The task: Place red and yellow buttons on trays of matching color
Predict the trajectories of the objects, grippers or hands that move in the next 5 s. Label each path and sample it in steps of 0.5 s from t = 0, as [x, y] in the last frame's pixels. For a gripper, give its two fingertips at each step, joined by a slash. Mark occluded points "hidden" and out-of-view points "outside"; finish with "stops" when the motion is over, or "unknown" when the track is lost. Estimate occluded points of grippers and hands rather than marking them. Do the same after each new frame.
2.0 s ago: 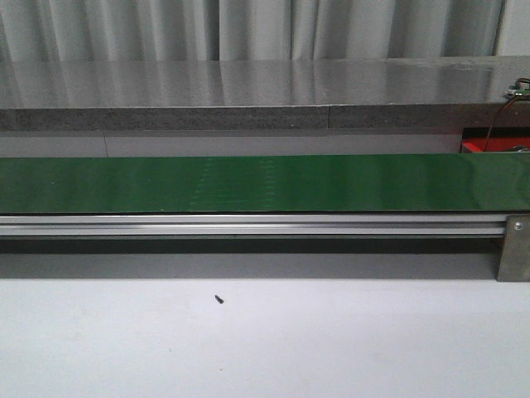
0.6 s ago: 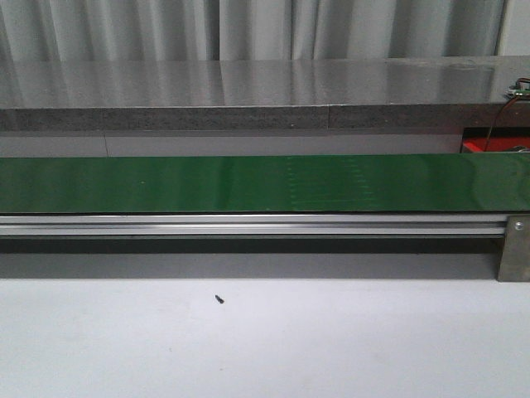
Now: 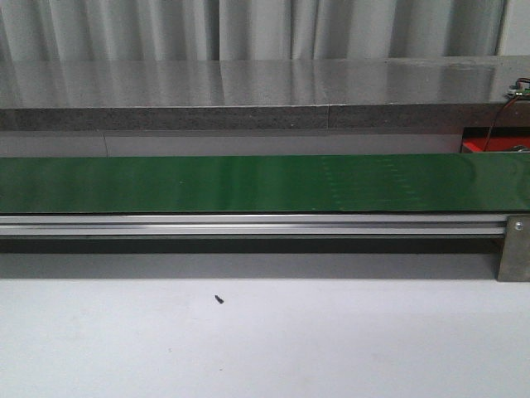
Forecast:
red push button: hidden hidden hidden hidden [4, 159] [24, 152] [51, 152] [82, 151] [115, 151] [148, 150] [183, 150]

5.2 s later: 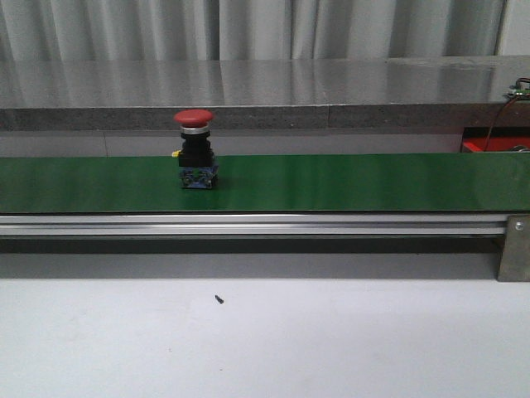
red push button: [196, 150] [228, 149] [260, 149] [294, 149] [328, 148] [362, 148] [396, 148] [430, 147] [465, 147] [500, 111] [521, 85]
red push button: hidden hidden hidden hidden hidden [31, 148] [57, 148] [87, 148] [119, 147] [152, 146] [185, 146]
robot's right gripper: outside outside outside outside outside outside outside outside [455, 110]/[514, 109] [466, 153]/[501, 151] outside

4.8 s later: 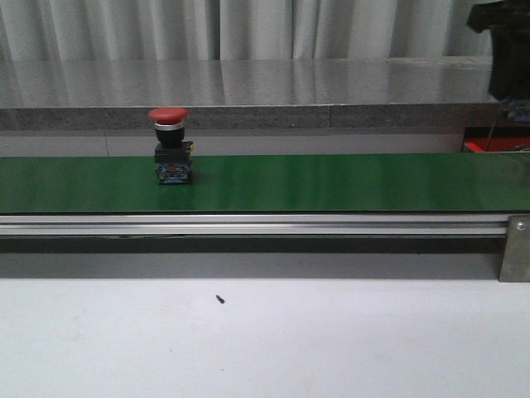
red push button: [171, 146] [204, 146] [237, 145] [270, 145] [303, 145] [337, 144] [373, 144] [409, 143] [449, 145] hidden hidden
robot's right gripper: [510, 93]/outside outside outside outside outside outside [452, 63]/[494, 62] [411, 104]/[451, 101] [416, 142]/[452, 137] [454, 104]/[480, 101] outside

